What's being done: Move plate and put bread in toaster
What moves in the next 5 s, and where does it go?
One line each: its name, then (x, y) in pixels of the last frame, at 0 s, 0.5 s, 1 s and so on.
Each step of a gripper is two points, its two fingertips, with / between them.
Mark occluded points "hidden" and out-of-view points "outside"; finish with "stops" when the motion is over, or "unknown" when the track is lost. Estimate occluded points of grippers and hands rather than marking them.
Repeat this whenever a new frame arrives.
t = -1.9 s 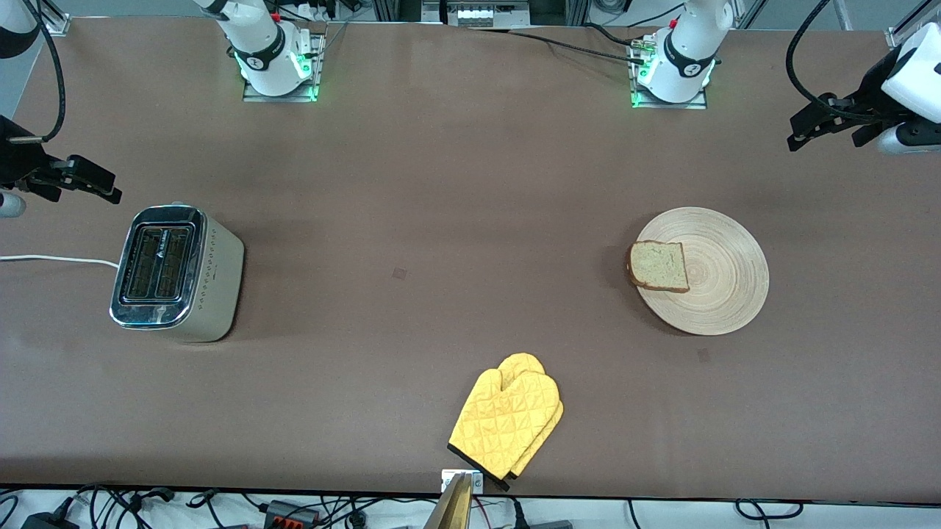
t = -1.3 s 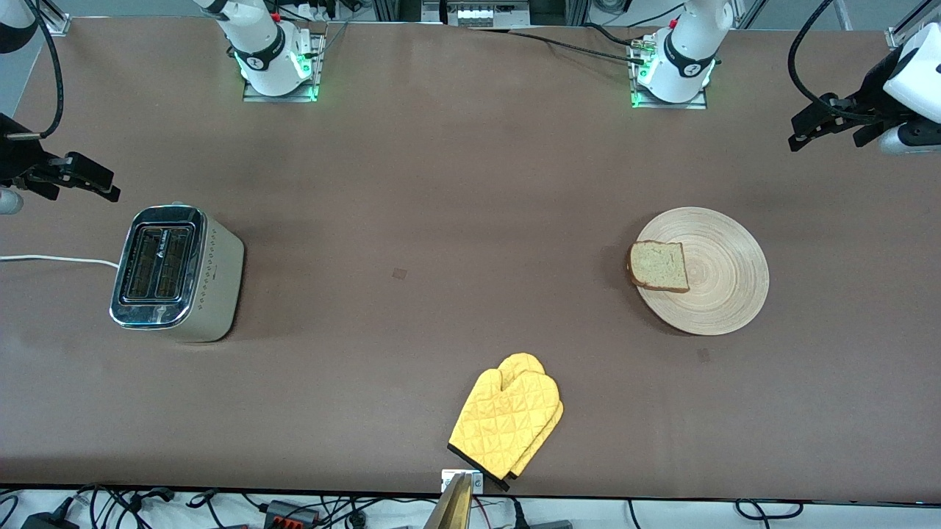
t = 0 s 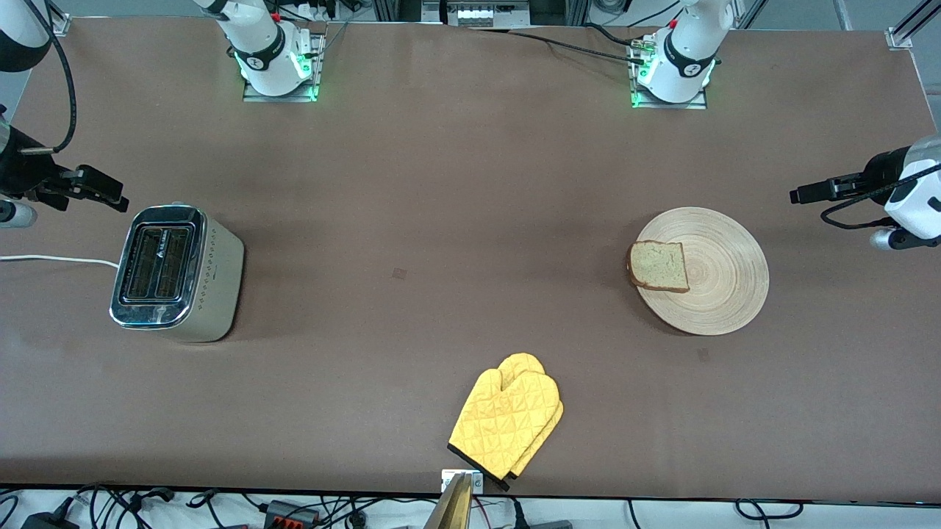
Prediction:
round wooden plate: (701, 270) (701, 270) (701, 270) (701, 270) (701, 270) (700, 270) (698, 270) (676, 270) (621, 276) (566, 282) (511, 281)
slice of bread: (659, 266) (659, 266) (659, 266) (659, 266) (659, 266) (658, 265) (654, 263) (630, 259) (576, 265) (522, 271) (467, 273)
robot's left gripper: (792, 197)/(839, 190) (807, 224)/(833, 222) (781, 243)/(801, 247) (758, 241)/(773, 243) (748, 242)/(762, 245) (737, 246)/(749, 251) (736, 251)/(741, 253) (722, 251)/(724, 252) (680, 251)/(680, 253) (611, 270)/(611, 271) (550, 267)/(551, 268)
robot's right gripper: (69, 206)/(124, 207) (73, 215)/(127, 217) (89, 222)/(142, 223) (87, 224)/(141, 224) (129, 238)/(182, 234) (168, 240)/(218, 233) (187, 247)/(236, 238) stops

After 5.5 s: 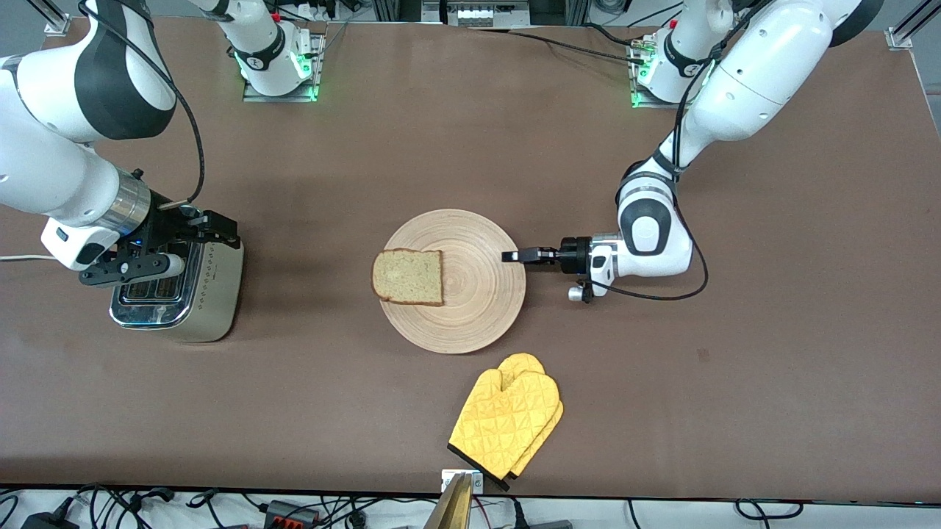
round wooden plate: (453, 281) (436, 279) (427, 275) stops
slice of bread: (409, 276) (391, 275) stops
robot's left gripper: (501, 258)/(503, 258) (482, 255)/(485, 255) (472, 250)/(474, 250) (470, 249)/(472, 250) (470, 252)/(478, 253) (492, 266)/(501, 268) (544, 263)/(551, 266) (638, 250)/(649, 254) (707, 234)/(728, 240) (756, 219)/(799, 229) (786, 211)/(837, 221)
robot's right gripper: (187, 252)/(235, 244) (187, 252)/(235, 244) (186, 252)/(234, 244) (205, 243)/(252, 241) (241, 254)/(285, 252) (279, 265)/(318, 266) (328, 277)/(360, 276) (343, 281)/(369, 278) (349, 280)/(372, 278) stops

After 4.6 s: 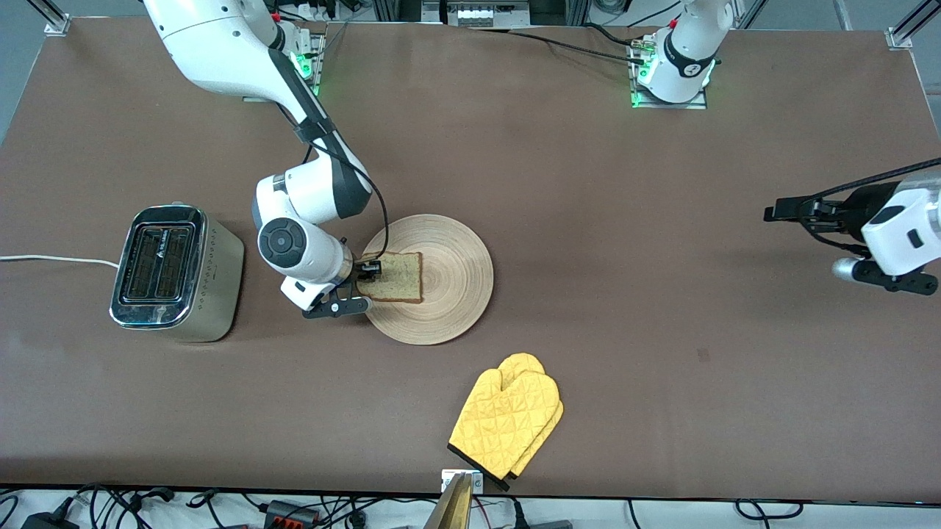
slice of bread: (390, 276) (390, 276) (390, 279) (375, 288) (329, 270) hidden (144, 234) (131, 238) (132, 242) (141, 245) (141, 245)
robot's left gripper: (766, 215)/(812, 226) (792, 209)/(844, 219) (797, 191)/(854, 191) (772, 181)/(830, 179) stops
robot's right gripper: (351, 280)/(371, 277) (353, 281)/(364, 279) (356, 282)/(358, 282) (346, 285)/(347, 285) (265, 260)/(267, 259) (168, 239)/(170, 239) (120, 241)/(122, 240) (111, 245)/(113, 244) (119, 249)/(121, 248) (125, 250)/(127, 250) (127, 247)/(129, 247)

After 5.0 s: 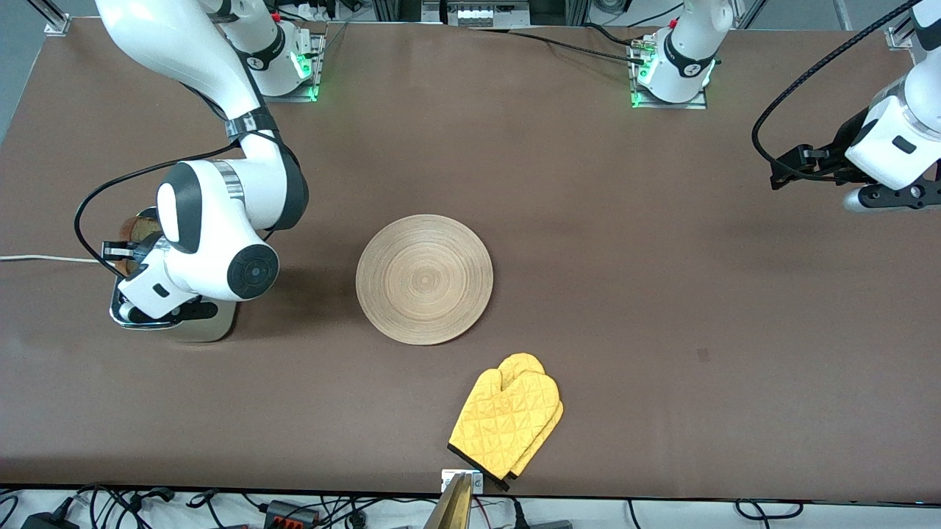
slice of bread: (141, 245) (138, 245) (131, 244) (139, 246) (148, 249) (154, 254) (158, 258) stops
robot's right gripper: (125, 247)/(127, 248) (120, 246)/(122, 247) (112, 246)/(114, 246) (123, 247)/(125, 247) (130, 246)/(132, 247) (135, 252)/(137, 252) (139, 253)/(141, 253) (137, 262)/(154, 263) (117, 257)/(174, 264) (100, 253)/(164, 260) (103, 244)/(166, 251)

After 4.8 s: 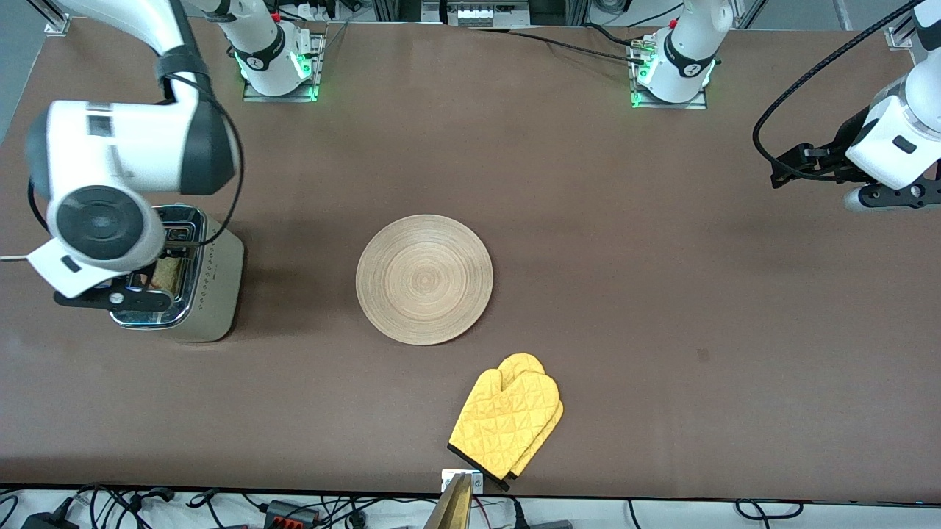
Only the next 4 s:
robot's right gripper: (105, 242)/(170, 250) (99, 250)/(156, 257) (84, 254)/(140, 261) (70, 259)/(124, 267) (48, 248)/(104, 254) (60, 206)/(114, 211) (67, 191)/(122, 193) stops

